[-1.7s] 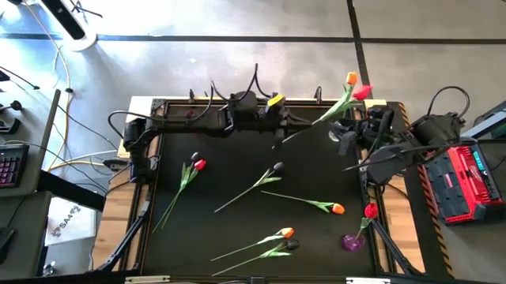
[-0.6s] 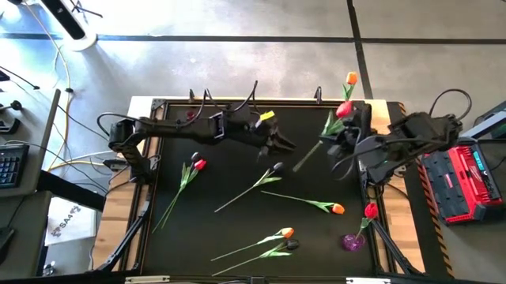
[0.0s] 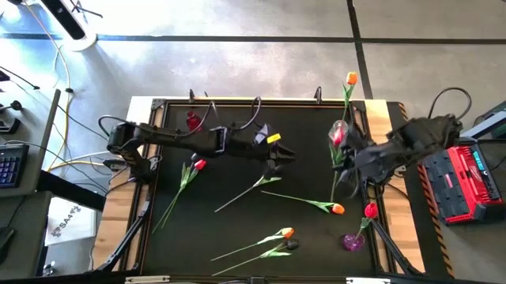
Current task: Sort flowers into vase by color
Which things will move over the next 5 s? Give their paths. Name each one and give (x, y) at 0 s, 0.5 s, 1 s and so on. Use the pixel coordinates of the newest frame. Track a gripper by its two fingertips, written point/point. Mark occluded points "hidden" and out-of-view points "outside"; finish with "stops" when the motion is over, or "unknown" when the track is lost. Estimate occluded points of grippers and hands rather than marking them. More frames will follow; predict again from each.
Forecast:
red tulip: (337, 156) (343, 180) (349, 203) (352, 211) (355, 217) (356, 223) stops
red tulip: (366, 220) (370, 223) (373, 226) (374, 225) (374, 224) (377, 225) (378, 225) (381, 224) stops
left gripper: (296, 154)/(295, 160) (297, 159)/(297, 166) (297, 164)/(298, 171) (297, 167)/(299, 174) (295, 170)/(297, 177) (282, 176)/(284, 182) (260, 181)/(260, 188) (233, 175)/(232, 182) (211, 172)/(210, 179) (198, 169)/(198, 177) (195, 170)/(196, 174)
right gripper: (334, 166)/(334, 169) (343, 186)/(342, 190) (351, 207)/(351, 210) (355, 215)/(355, 219) (357, 221)/(357, 224) (358, 228)/(361, 236) (357, 233)/(364, 249) (342, 221)/(346, 232) (320, 201)/(321, 212) (302, 191)/(302, 201) (297, 188)/(296, 199)

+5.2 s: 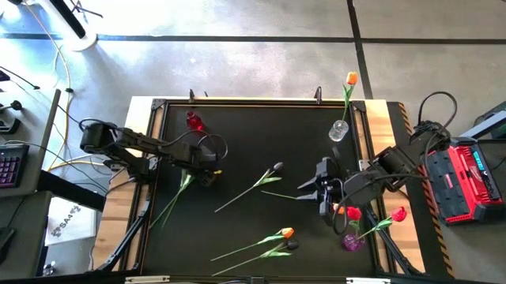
red tulip: (183, 187) (206, 185) (256, 171) (272, 166) (278, 169) (284, 189) (305, 245) (327, 253) (338, 253) (342, 249) (346, 244)
left gripper: (195, 171)/(196, 174) (220, 168)/(221, 170) (262, 154)/(262, 157) (275, 151)/(275, 153) (279, 155)/(279, 157) (281, 168)/(280, 175) (283, 164)/(281, 173) (284, 164)/(282, 172) stops
right gripper: (297, 188)/(296, 198) (296, 185)/(292, 194) (287, 185)/(283, 195) (278, 175)/(275, 187) (278, 177)/(277, 181) (289, 203)/(288, 206) (314, 246)/(313, 249) (334, 251)/(334, 254) (344, 250)/(344, 253) (348, 245)/(348, 249) (351, 241)/(351, 244)

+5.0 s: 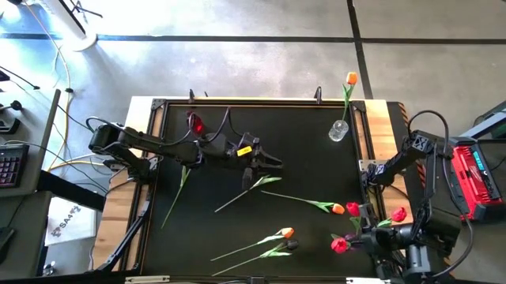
red tulip: (346, 244) (320, 246) (300, 252) (305, 268) (305, 268) (304, 268) (304, 268) (297, 263) (290, 259) (281, 249) (287, 227)
left gripper: (284, 162)/(283, 168) (284, 163)/(283, 170) (283, 165)/(281, 172) (279, 171)/(277, 177) (276, 175)/(273, 181) (274, 179)/(272, 184) (274, 182)/(271, 188) (271, 180)/(268, 186) (268, 178)/(265, 183) (265, 173)/(262, 179) (262, 166)/(259, 171)
right gripper: (351, 241)/(351, 244) (350, 237)/(350, 240) (346, 233)/(345, 237) (330, 232)/(329, 241) (310, 246)/(315, 254) (303, 257)/(309, 263) (299, 266)/(305, 271) (294, 261)/(298, 265) (290, 256)/(292, 260) (285, 248)/(285, 251) (294, 228)/(294, 231)

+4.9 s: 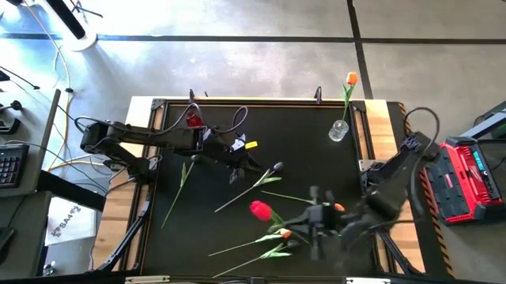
red tulip: (277, 222) (330, 247) (339, 235) (348, 223) (337, 212) (316, 190) (323, 152) (338, 142) (338, 171) (341, 193) (342, 202)
left gripper: (263, 166)/(259, 172) (262, 163)/(259, 168) (272, 170)/(269, 177) (282, 178)/(279, 187) (288, 181)/(284, 191) (281, 167)/(279, 176) (268, 148)/(268, 158) (257, 161)/(257, 168) (254, 163)/(255, 170) (253, 159)/(254, 166) (253, 158)/(254, 165)
right gripper: (285, 223)/(284, 226) (333, 246)/(333, 249) (342, 239)/(342, 243) (350, 233)/(350, 236) (341, 224)/(341, 227) (318, 201)/(318, 205) (321, 166)/(321, 169) (341, 154)/(341, 158) (344, 179)/(345, 183) (346, 199)/(347, 203) (347, 207)/(348, 210)

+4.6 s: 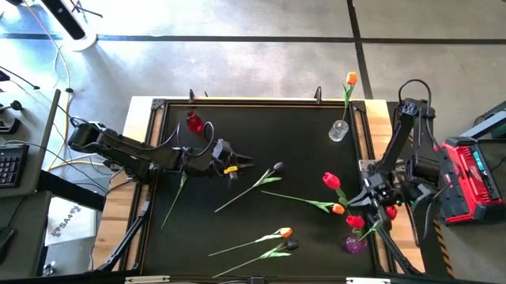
red tulip: (356, 229) (356, 230) (356, 231) (357, 233) (360, 239) (359, 241) (354, 237) stops
red tulip: (342, 196) (342, 203) (342, 211) (342, 218) (345, 227) stops
red tulip: (378, 224) (380, 226) (382, 228) (384, 230) stops
left gripper: (253, 159)/(254, 166) (253, 157)/(254, 164) (254, 156)/(255, 163) (254, 156)/(255, 162) (253, 156)/(255, 163) (258, 162)/(260, 168) (270, 173)/(271, 181) (287, 185)/(285, 194) (287, 192)/(285, 199) stops
right gripper: (346, 203)/(348, 206) (347, 208)/(348, 211) (347, 214)/(349, 217) (349, 220)/(351, 223) (355, 229)/(359, 231) (356, 221)/(360, 224) (350, 189)/(352, 194) (342, 175)/(342, 183) (336, 174)/(336, 181) (332, 174)/(332, 181) (329, 172)/(329, 179)

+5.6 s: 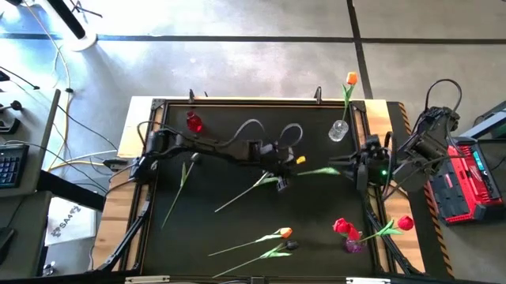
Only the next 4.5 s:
orange tulip: (320, 172) (327, 127) (337, 130) (338, 131) (340, 122) (352, 110) (364, 99) (359, 95) (350, 95) (343, 97)
left gripper: (291, 174)/(291, 177) (300, 139)/(300, 141) (304, 142)/(303, 144) (302, 145)/(301, 149) (290, 144)/(289, 153) (287, 132)/(287, 140) (284, 120)/(284, 127) (279, 113)/(279, 120) (272, 108)/(272, 116) (263, 106)/(265, 114)
right gripper: (328, 159)/(328, 166) (336, 141)/(334, 147) (330, 132)/(327, 138) (326, 131)/(324, 136) (329, 122)/(329, 125) (342, 115)/(343, 118) (356, 108)/(357, 110) (353, 106)/(354, 108) (346, 105)/(348, 107) (342, 105)/(345, 107)

